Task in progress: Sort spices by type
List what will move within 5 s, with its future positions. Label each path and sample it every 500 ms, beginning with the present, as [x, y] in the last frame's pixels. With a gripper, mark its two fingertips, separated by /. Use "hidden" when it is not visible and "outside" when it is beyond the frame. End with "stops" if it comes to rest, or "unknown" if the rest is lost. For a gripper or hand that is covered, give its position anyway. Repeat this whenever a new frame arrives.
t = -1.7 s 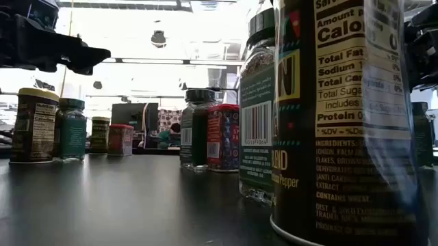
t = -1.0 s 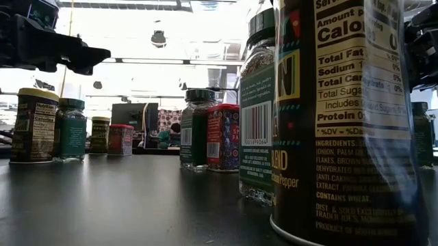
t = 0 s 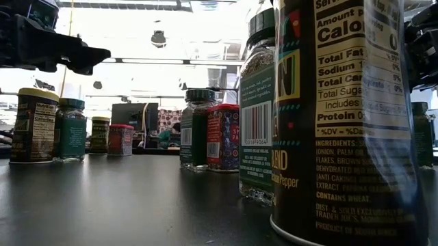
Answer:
robot's right gripper: [343, 101]/[329, 112] [343, 101]/[329, 112] [343, 101]/[329, 112] [343, 101]/[329, 112] [343, 101]/[329, 112] [344, 105]/[328, 107] [342, 99]/[329, 112] [342, 97]/[329, 113] [341, 98]/[329, 114] [336, 104]/[326, 120] [337, 106]/[326, 123]

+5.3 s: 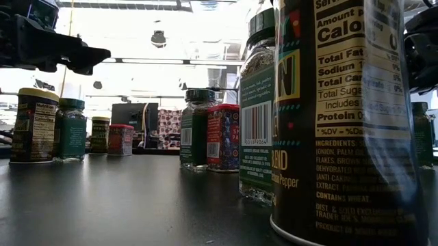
robot's right gripper: [336, 101]/[325, 119] [334, 87]/[322, 106] [317, 44]/[306, 65] [281, 52]/[271, 65] [254, 64]/[241, 74] [243, 105]/[224, 110] [242, 126]/[220, 127] [239, 142]/[215, 139] [238, 142]/[221, 140] [242, 142]/[225, 141] [269, 93]/[255, 98]

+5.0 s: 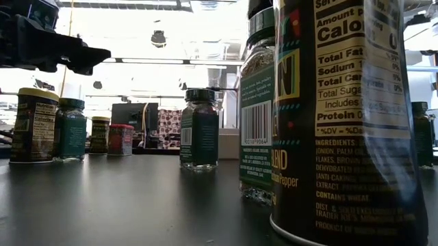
robot's right gripper: [269, 93]/[255, 98] [309, 87]/[302, 90] [312, 105]/[309, 106] [304, 127]/[300, 127] [305, 131]/[298, 129] [303, 140]/[297, 138] [300, 146]/[295, 144] stops

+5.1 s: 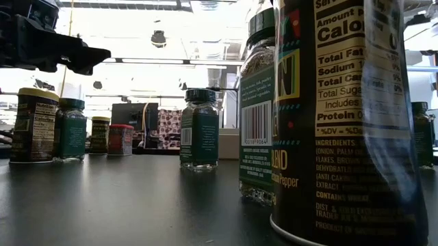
robot's left gripper: [105, 63]/[80, 56] [105, 63]/[80, 56] [105, 63]/[80, 56] [105, 63]/[80, 56] [105, 63]/[80, 56] [105, 63]/[80, 56] [105, 63]/[80, 56] [105, 63]/[80, 56] [107, 69]/[86, 54] [115, 46]/[104, 27] [122, 22]/[124, 4]
robot's right gripper: [301, 148]/[295, 145] [299, 141]/[294, 139] [298, 131]/[294, 130] [292, 99]/[293, 101] [308, 70]/[311, 78] [308, 63]/[308, 74] [304, 81]/[302, 91] [294, 99]/[296, 109] [284, 92]/[289, 105] [283, 92]/[289, 104] [288, 92]/[289, 102]

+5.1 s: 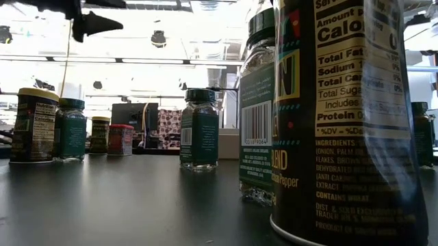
robot's left gripper: [129, 22]/[133, 6] [149, 35]/[161, 21] [159, 52]/[172, 40] [158, 51]/[172, 43] [191, 61]/[207, 50] [202, 72]/[222, 60] [183, 74]/[209, 65] [178, 63]/[211, 52] [190, 65]/[228, 58] [169, 62]/[207, 65] [172, 68]/[209, 70]
robot's right gripper: [294, 90]/[291, 100] [332, 67]/[320, 77] [343, 61]/[330, 75] [341, 67]/[329, 81] [341, 68]/[329, 82] [342, 69]/[330, 84] [340, 76]/[331, 89] stops

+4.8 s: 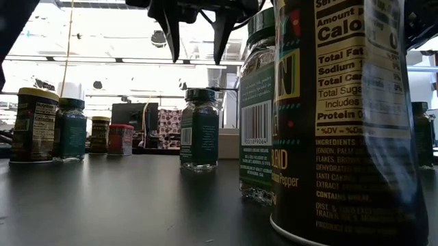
glass spice jar with green lid and label: [200, 129] [200, 129] [200, 129] [200, 129] [200, 129] [200, 129] [200, 129] hidden hidden hidden [207, 90]
robot's left gripper: [171, 64]/[208, 67] [177, 80]/[219, 80] [177, 82]/[218, 83] [174, 97]/[213, 101] [176, 126]/[216, 128] [172, 125]/[212, 129] [177, 124]/[205, 128] [190, 125]/[218, 126] [233, 125]/[256, 116] [225, 109]/[236, 98] [207, 84]/[208, 80]
robot's right gripper: [340, 77]/[331, 90] [340, 77]/[331, 90] [340, 77]/[331, 90] [340, 77]/[331, 90] [340, 77]/[331, 90] [340, 77]/[331, 90] [340, 77]/[331, 90] [340, 77]/[331, 90] [340, 77]/[331, 90] [335, 69]/[325, 81] [315, 85]/[316, 93]

